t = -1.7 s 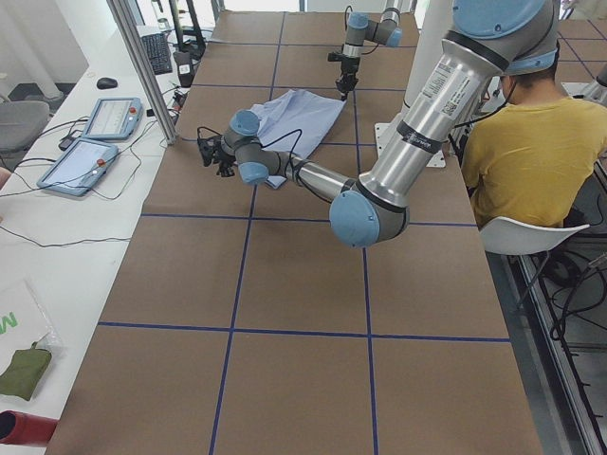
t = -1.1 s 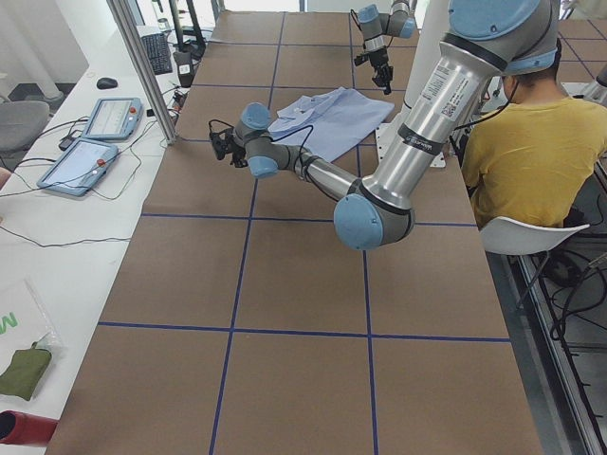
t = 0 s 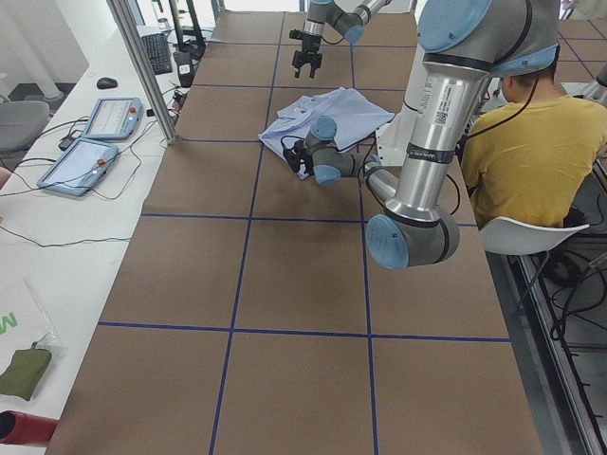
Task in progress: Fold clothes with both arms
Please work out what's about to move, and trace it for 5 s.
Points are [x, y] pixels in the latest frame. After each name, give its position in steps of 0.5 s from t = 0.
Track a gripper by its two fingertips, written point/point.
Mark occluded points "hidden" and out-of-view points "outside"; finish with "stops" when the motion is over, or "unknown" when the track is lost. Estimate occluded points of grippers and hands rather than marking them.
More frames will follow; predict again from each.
robot's left gripper: [306, 172]/[299, 161] [310, 175]/[303, 164] [310, 174]/[304, 164] [309, 173]/[304, 166] [306, 168]/[306, 168] [309, 171]/[305, 165] [312, 175]/[305, 165] [312, 175]/[305, 166] [311, 174]/[307, 169] [307, 171]/[307, 171] [273, 166]/[273, 166]
robot's right gripper: [297, 79]/[311, 79] [290, 81]/[303, 81] [290, 83]/[303, 82] [288, 84]/[302, 84] stops

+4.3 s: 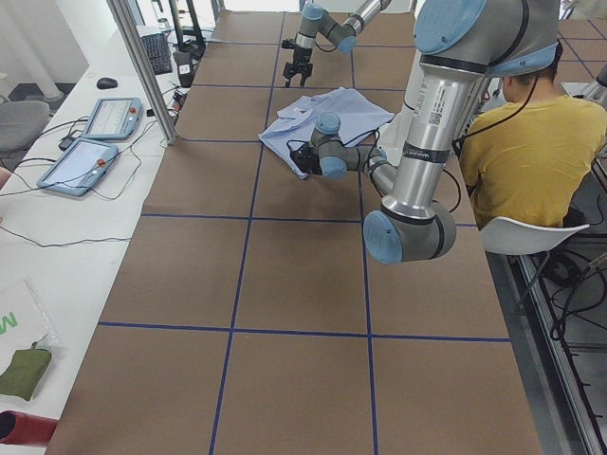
light blue shirt: [325, 126] [318, 128] [307, 133] [293, 139] [284, 144] stops
robot's left gripper: [309, 172]/[309, 172] [296, 169]/[296, 169] [242, 166]/[242, 166] [220, 162]/[220, 162] [223, 170]/[221, 155] [229, 187]/[228, 166] [228, 196]/[228, 174] [228, 196]/[228, 175] [228, 196]/[228, 175] [229, 193]/[229, 171] [232, 193]/[232, 170]
robot's right gripper: [288, 88]/[301, 87] [288, 88]/[301, 87] [288, 88]/[301, 87] [288, 89]/[302, 88] [297, 104]/[308, 101] [308, 119]/[314, 111] [318, 129]/[317, 115] [323, 132]/[319, 116] [318, 117]/[313, 100] [315, 109]/[312, 93] [316, 119]/[322, 108]

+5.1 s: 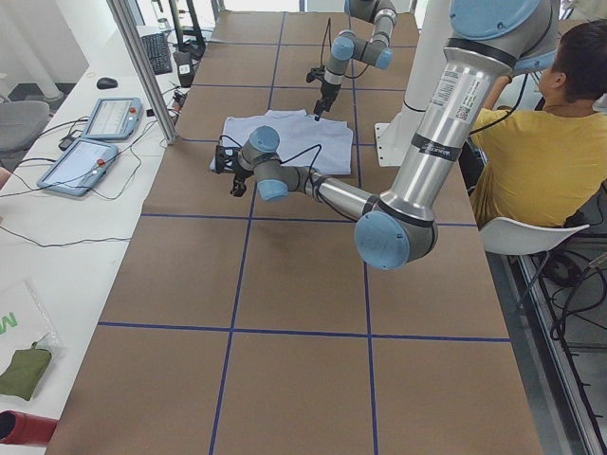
robot's left gripper: [233, 192]/[233, 170] [234, 194]/[233, 171] [235, 194]/[233, 171] [236, 194]/[234, 171] [236, 194]/[233, 171] [236, 193]/[234, 170] [249, 186]/[244, 163] [305, 179]/[295, 158] [336, 174]/[323, 156] [353, 177]/[338, 161] [354, 178]/[339, 163]
robot's right gripper: [317, 121]/[326, 111] [325, 124]/[340, 120] [332, 126]/[348, 124] [335, 127]/[350, 125] [337, 128]/[349, 126] [342, 129]/[343, 128] stops

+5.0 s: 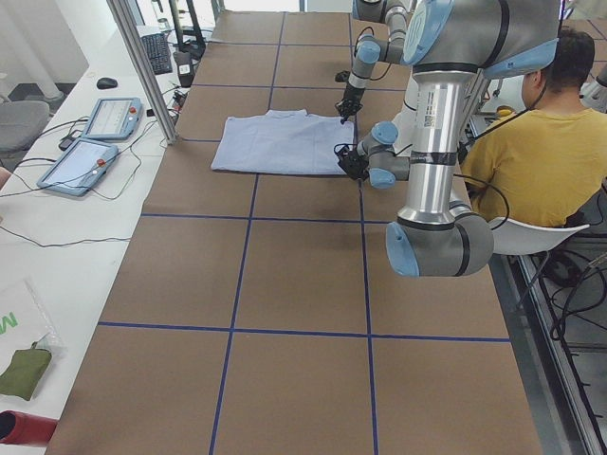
light blue shirt: [284, 144] [284, 144] [285, 143] [285, 142] [282, 141] [278, 141] [272, 141] [267, 142] stops
robot's left gripper: [354, 178]/[339, 163] [349, 175]/[339, 165] [344, 168]/[344, 168] [351, 151]/[351, 151] [337, 134]/[337, 134] [292, 134]/[292, 134] [265, 141]/[265, 141] [242, 163]/[241, 162] [223, 178]/[217, 164] [224, 185]/[220, 162] [222, 206]/[228, 183]
robot's right gripper: [343, 124]/[343, 124] [342, 123]/[343, 123] [342, 123]/[343, 123] [345, 115]/[345, 115] [327, 98]/[328, 98] [283, 90]/[284, 90] [256, 101]/[257, 101] [241, 114]/[244, 114] [221, 107]/[238, 106] [221, 96]/[236, 93] [234, 74]/[244, 68]

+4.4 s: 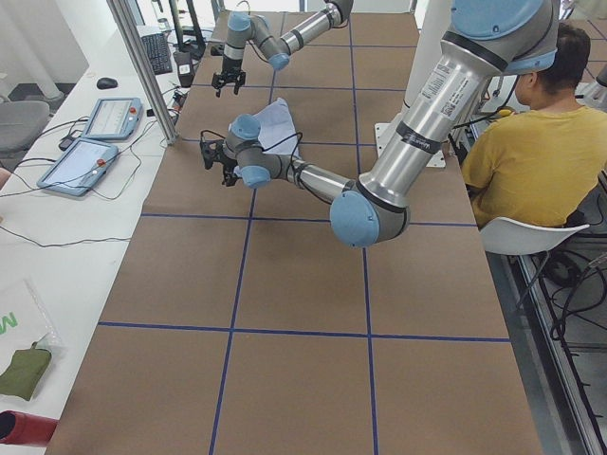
robot's left gripper: [224, 183]/[218, 161] [223, 202]/[228, 179] [209, 233]/[223, 211] [199, 270]/[221, 247] [202, 281]/[224, 255] [235, 294]/[254, 266] [233, 298]/[252, 270] [221, 294]/[238, 265] [213, 305]/[229, 276] [211, 314]/[228, 284] [205, 303]/[222, 274]
robot's right gripper: [219, 98]/[236, 95] [232, 79]/[243, 74] [240, 47]/[247, 40] [254, 23]/[256, 16] [268, 11]/[269, 4] [274, 9]/[275, 2] [275, 9]/[275, 1] [279, 11]/[279, 4] [288, 12]/[287, 5] [293, 16]/[291, 7] [294, 18]/[292, 9]

